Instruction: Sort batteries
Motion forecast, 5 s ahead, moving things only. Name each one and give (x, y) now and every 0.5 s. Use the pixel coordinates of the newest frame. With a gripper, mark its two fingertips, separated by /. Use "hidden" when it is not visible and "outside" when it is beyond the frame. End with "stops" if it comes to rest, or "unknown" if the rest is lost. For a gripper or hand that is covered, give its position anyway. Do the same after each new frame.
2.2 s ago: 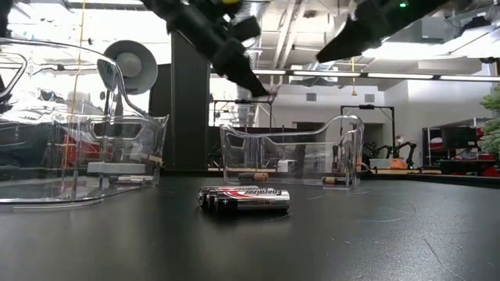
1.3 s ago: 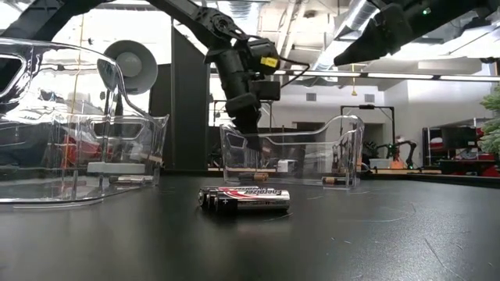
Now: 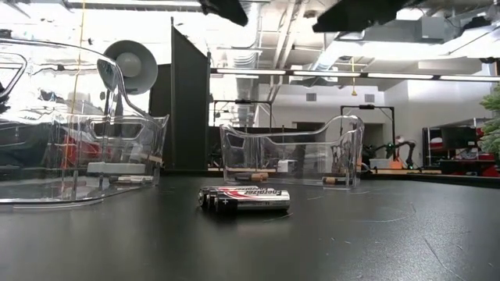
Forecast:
silver Energizer battery: (233, 196) (233, 196) (233, 196) (233, 196) (233, 196) (231, 196) (230, 196) (224, 195) (207, 163) (149, 75) (102, 25)
left gripper: (242, 26)/(248, 23) (171, 22)/(176, 19) (124, 17)/(128, 15) (110, 12)/(115, 10) (97, 7)/(102, 5) stops
right gripper: (316, 33)/(312, 27) (277, 67)/(270, 61) (253, 103)/(243, 97) (251, 143)/(239, 137) (250, 182)/(235, 176) (244, 185)/(230, 178) (238, 188)/(225, 180) (230, 195)/(221, 190) (214, 166)/(207, 161) (155, 82)/(150, 75) (107, 32)/(103, 24)

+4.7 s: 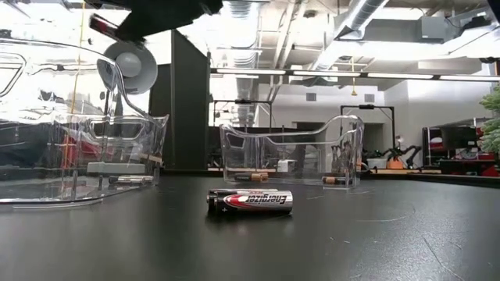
silver Energizer battery: (117, 31) (92, 20) (65, 81) (48, 165) (48, 180) (55, 178) stops
silver Energizer battery: (242, 200) (242, 200) (242, 200) (242, 200) (242, 200) (242, 200) (236, 198) (229, 194) (222, 190) (213, 186) (216, 185)
clear plastic bin: (72, 125) (72, 125) (72, 125) (73, 125) (82, 127) stops
right gripper: (122, 40)/(117, 33) (97, 26)/(93, 18) (84, 51)/(73, 40) (90, 66)/(73, 52) outside (223, 44)/(218, 41) (272, 190)/(257, 183) (238, 174)/(225, 168) (222, 182)/(214, 177) (205, 178)/(198, 172) (209, 183)/(202, 178)

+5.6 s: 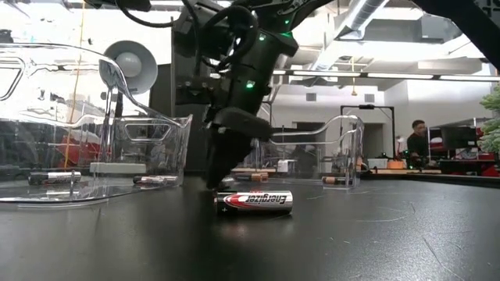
silver Energizer battery: (220, 183) (223, 184) (226, 184) (229, 184) (233, 184) (237, 185) (225, 147) (162, 67) (101, 51) (77, 66) (68, 66)
left gripper: (97, 9)/(102, 7) (96, 9)/(101, 7) (96, 9)/(100, 8) (95, 9)/(100, 8) (95, 9)/(100, 8) (95, 9)/(100, 8) (95, 9)/(100, 8) (95, 9)/(100, 8) (94, 12)/(99, 10) (89, 16)/(94, 13) (84, 29)/(90, 25)
right gripper: (213, 190)/(208, 185) (221, 190)/(211, 183) (228, 191)/(215, 182) (233, 191)/(219, 181) (233, 191)/(224, 184) (235, 191)/(227, 185) (225, 154)/(216, 148) (162, 72)/(156, 66) (101, 57)/(95, 47) (77, 71)/(69, 61) (68, 70)/(59, 59)

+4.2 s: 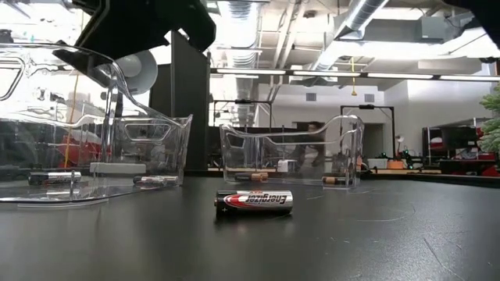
silver Energizer battery: (84, 65) (71, 66) (67, 65) (68, 63) (84, 115) (104, 187) stops
silver Energizer battery: (254, 202) (254, 202) (254, 202) (254, 202) (254, 202) (254, 202) (254, 202) (254, 202) (254, 202) (254, 202) (245, 196)
left gripper: (94, 13)/(98, 11) (86, 18)/(92, 15) (83, 41)/(89, 37) (89, 64)/(95, 60) (93, 75)/(99, 71) (93, 79)/(99, 75) (94, 79)/(100, 75) (95, 78)/(101, 74) stops
right gripper: (85, 71)/(77, 61) (72, 70)/(63, 60) (67, 69)/(58, 59) (66, 67)/(57, 57) (67, 68)/(55, 57) (69, 63)/(55, 52) outside (259, 95)/(248, 89) (265, 142)/(253, 133) (270, 189)/(258, 178) (263, 211)/(252, 198)

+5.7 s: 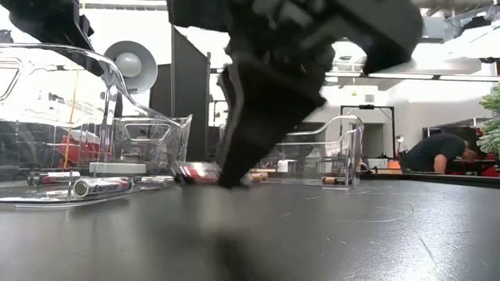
silver Energizer battery: (55, 178) (55, 178) (55, 178) (58, 178) (70, 177) (97, 178) stops
silver Energizer battery: (102, 187) (102, 187) (102, 187) (103, 187) (106, 187) (113, 187) stops
silver Energizer battery: (212, 175) (137, 9) (109, 40) (85, 86) (79, 115) (34, 183) stops
clear plastic bin: (84, 127) (84, 127) (84, 127) (85, 127) (89, 128) (98, 130) stops
left gripper: (98, 76)/(105, 73) (98, 76)/(105, 73) (98, 76)/(105, 73) (99, 76)/(105, 73) (99, 76)/(105, 72) (99, 75)/(106, 71) (100, 73)/(106, 69) (100, 69)/(107, 65) (101, 66)/(107, 62) (105, 60)/(110, 55) (115, 51)/(120, 46)
right gripper: (228, 188)/(220, 176) (146, 19)/(141, 9) (114, 51)/(109, 41) (102, 94)/(92, 83) (107, 105)/(92, 91) (104, 81)/(88, 65) (103, 11)/(95, 5) outside outside outside outside

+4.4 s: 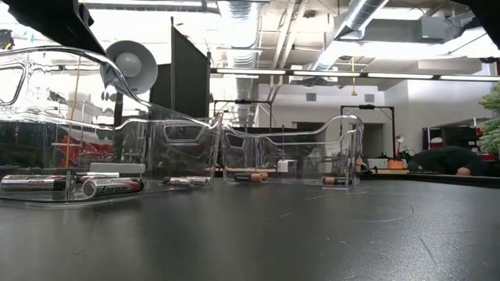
silver Energizer battery: (97, 178) (97, 178) (97, 178) (97, 178) (96, 178) (94, 178) (94, 178) (99, 178) (107, 179) (118, 179) (138, 179)
silver Energizer battery: (113, 187) (113, 187) (113, 187) (113, 187) (113, 187) (109, 187) (109, 187) (120, 187) (137, 187) (157, 187) (187, 187)
silver Energizer battery: (34, 183) (34, 183) (34, 183) (34, 183) (33, 183) (30, 183) (30, 183) (38, 184) (53, 184) (71, 184) (103, 185)
black and copper battery: (249, 177) (249, 177) (249, 177) (249, 177) (249, 177) (249, 177) (246, 177) (245, 177) (245, 177) (249, 177) (268, 178)
clear plastic bin: (98, 130) (98, 130) (98, 130) (98, 130) (97, 130) (95, 130) (95, 130) (98, 130) (103, 130) (112, 131) (134, 134)
clear plastic bin: (292, 154) (292, 154) (292, 154) (292, 154) (292, 154) (292, 153) (290, 151) (290, 150) (291, 150) (295, 150) (314, 148)
left gripper: (102, 62)/(108, 57) (115, 52)/(120, 46) (117, 50)/(122, 44) (107, 61)/(112, 56) (55, 108)/(62, 107) (27, 110)/(40, 111) (35, 88)/(49, 92) (32, 94)/(46, 98) (22, 119)/(34, 119) (20, 138)/(31, 135) (49, 134)/(58, 132)
right gripper: outside outside outside outside (346, 99)/(341, 96) (356, 131)/(349, 130) (361, 133)/(354, 130) (358, 122)/(352, 118) (349, 102)/(344, 98) (343, 91)/(339, 87) (345, 115)/(340, 111)

